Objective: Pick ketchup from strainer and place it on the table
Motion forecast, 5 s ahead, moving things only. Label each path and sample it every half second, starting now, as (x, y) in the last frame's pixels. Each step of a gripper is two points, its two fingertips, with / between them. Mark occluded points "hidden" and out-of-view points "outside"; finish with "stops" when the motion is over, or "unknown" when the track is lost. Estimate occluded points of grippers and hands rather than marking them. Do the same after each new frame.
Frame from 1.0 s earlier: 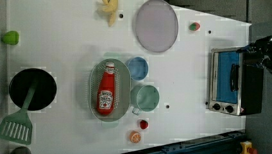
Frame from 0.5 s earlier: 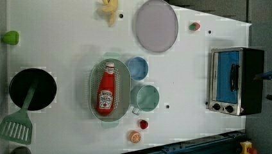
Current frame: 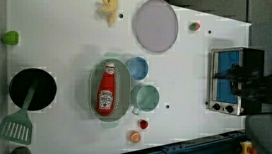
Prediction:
red ketchup bottle: (106, 91) (106, 91) (106, 91) (106, 91) (106, 91) (107, 90) (107, 90) (118, 85) (133, 79) (162, 61) (203, 44)
black robot gripper: (213, 76)/(232, 91) (150, 106)/(166, 111) (117, 113)/(130, 119) (109, 115)/(121, 119) (103, 109)/(118, 112) (98, 106)/(115, 108) (97, 105)/(114, 106) (106, 101)/(121, 104) (117, 95)/(133, 99) (144, 78)/(160, 83) (186, 57)/(201, 63)

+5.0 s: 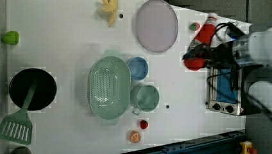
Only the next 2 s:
red ketchup bottle: (201, 44) (227, 47) (199, 61) (181, 70) (180, 73)
black robot gripper: (183, 57)/(199, 63) (211, 57)/(226, 63) (188, 68)/(201, 75) (176, 73)/(188, 81) (177, 71)/(190, 79)

